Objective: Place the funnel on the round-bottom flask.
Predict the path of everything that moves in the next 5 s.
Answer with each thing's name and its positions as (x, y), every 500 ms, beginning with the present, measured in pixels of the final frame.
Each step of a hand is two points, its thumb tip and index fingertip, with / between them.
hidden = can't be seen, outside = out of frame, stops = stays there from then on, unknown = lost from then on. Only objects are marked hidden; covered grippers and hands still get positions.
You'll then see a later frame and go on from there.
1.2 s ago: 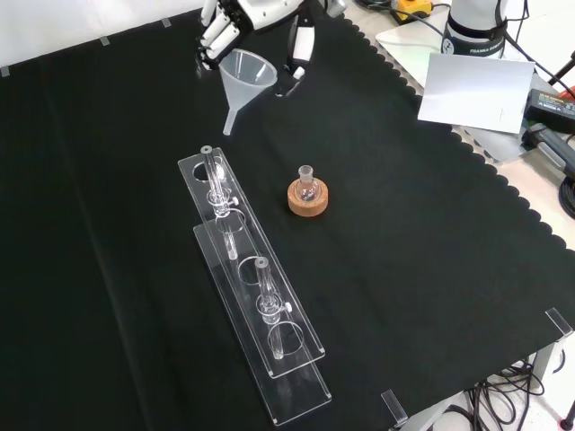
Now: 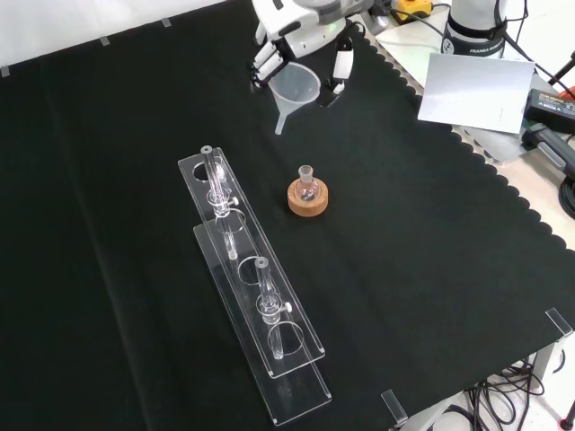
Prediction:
translucent plastic funnel: (292, 92) (299, 107) (305, 123) (309, 135) (309, 142) (309, 148) (308, 151) (307, 153) stops
white five-fingered robot hand: (323, 103)/(256, 88) (329, 117)/(263, 106) (334, 132)/(270, 125) (338, 142)/(274, 138) (339, 148)/(276, 145) (340, 154)/(277, 152) (339, 157)/(276, 154) (338, 160)/(272, 157) (338, 158)/(265, 156) (337, 149)/(262, 145) (337, 140)/(259, 135)

